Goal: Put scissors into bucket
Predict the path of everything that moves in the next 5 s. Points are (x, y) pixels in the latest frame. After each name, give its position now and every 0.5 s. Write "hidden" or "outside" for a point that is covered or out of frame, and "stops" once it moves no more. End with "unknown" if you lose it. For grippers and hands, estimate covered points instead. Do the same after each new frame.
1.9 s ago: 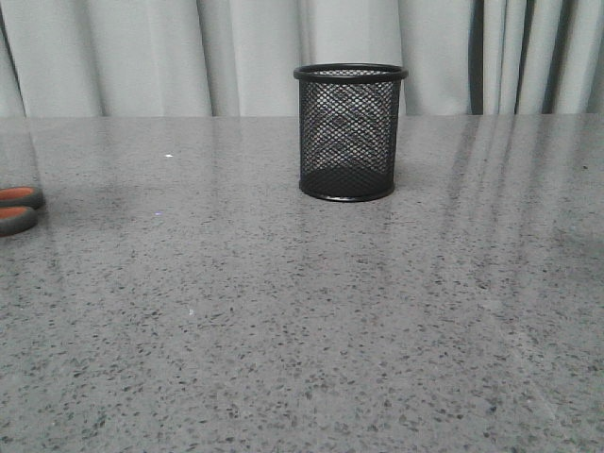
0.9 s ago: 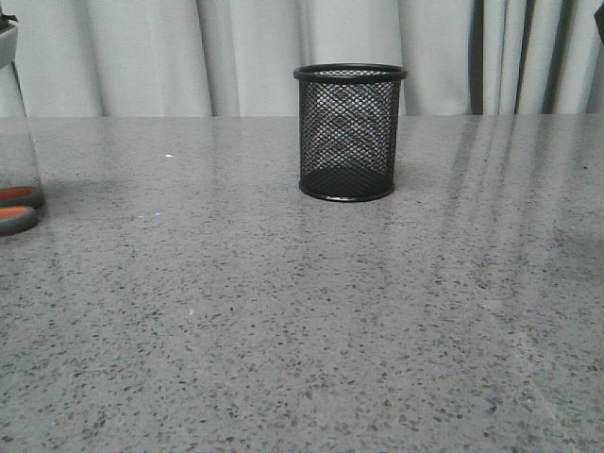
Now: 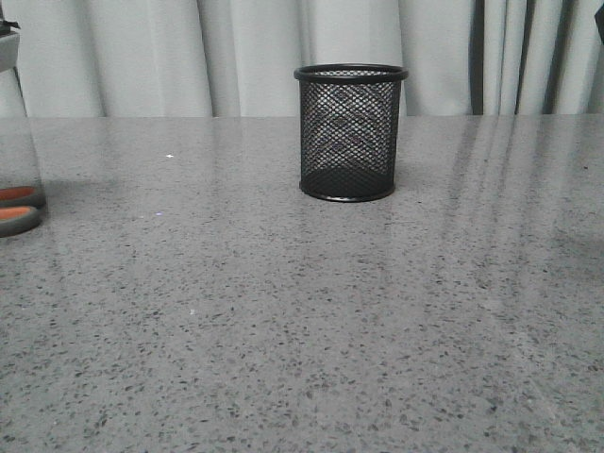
grey and orange scissors: (19, 210) (23, 196) hidden hidden hidden hidden hidden hidden hidden (398, 17) (395, 39)

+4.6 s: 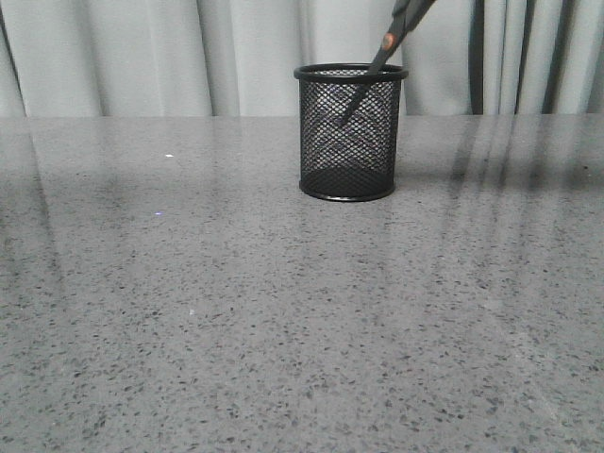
grey and orange scissors: (399, 23) (393, 43) (389, 60) (390, 65) stops

